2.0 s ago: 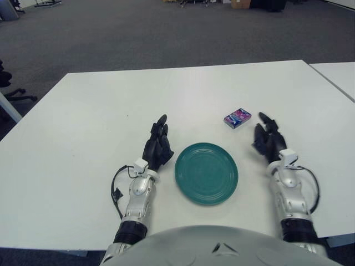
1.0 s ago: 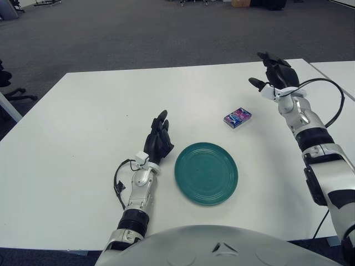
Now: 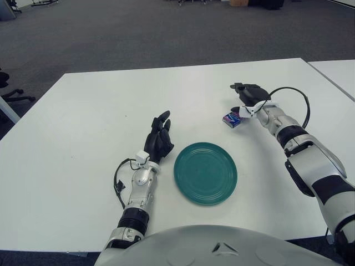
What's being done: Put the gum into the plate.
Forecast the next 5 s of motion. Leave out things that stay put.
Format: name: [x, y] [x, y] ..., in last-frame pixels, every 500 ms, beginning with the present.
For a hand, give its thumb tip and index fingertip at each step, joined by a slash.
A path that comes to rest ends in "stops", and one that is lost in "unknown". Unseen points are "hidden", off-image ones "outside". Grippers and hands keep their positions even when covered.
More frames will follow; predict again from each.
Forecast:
purple and blue gum pack: [236, 117] [236, 117] [236, 117] [236, 117] [238, 121] [240, 126] [241, 127] [242, 128] [243, 129] [244, 132] [245, 137]
right robot hand: [232, 110]/[231, 86] [234, 115]/[234, 97] [236, 118]/[234, 99] [236, 118]/[234, 100] [237, 122]/[232, 104] [240, 128]/[232, 110] [242, 129]/[232, 111] [243, 130]/[233, 113] [244, 131]/[233, 115] [246, 135]/[232, 118] [249, 141]/[230, 122]

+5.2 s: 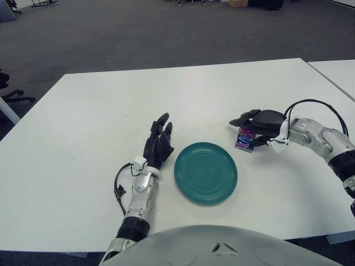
right robot hand: [250, 144]/[230, 123] [248, 146]/[229, 125] [249, 145]/[228, 124] [252, 142]/[228, 120] [255, 143]/[230, 121] [257, 144]/[232, 122] [257, 145]/[232, 124] [256, 148]/[232, 127] [254, 152]/[231, 131] [252, 152]/[231, 130] [252, 150]/[235, 127]

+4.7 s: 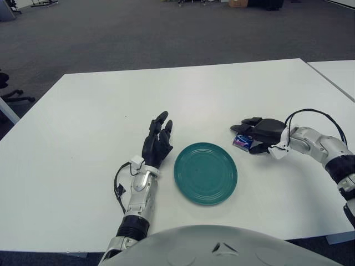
purple and blue gum pack: [245, 139] [250, 137] [252, 139] [256, 138] [260, 138] [263, 137] [252, 131] [240, 124] [229, 121] [218, 135] [210, 144]
right robot hand: [250, 152]/[231, 128] [254, 148]/[238, 126] [260, 150]/[243, 129] [263, 149]/[249, 129] [267, 147]/[254, 129] [271, 146]/[260, 129] [259, 139]/[248, 122] [247, 133]/[236, 115] [235, 130]/[223, 111] [224, 144]/[211, 128] [215, 154]/[200, 138]

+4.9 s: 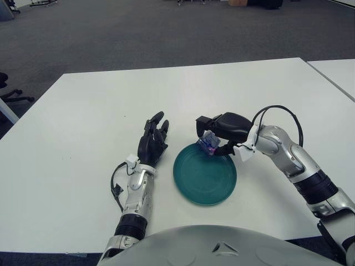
purple and blue gum pack: [210, 142] [211, 149] [212, 156] [212, 158] [210, 162] stops
right robot hand: [215, 152]/[200, 137] [217, 158]/[200, 143] [219, 164]/[200, 150] [217, 168]/[201, 152] [210, 166]/[193, 143] [201, 158]/[185, 128] [207, 144]/[195, 115] [220, 126]/[214, 102] [234, 109]/[233, 90] [259, 110]/[261, 100] [241, 122]/[243, 112]

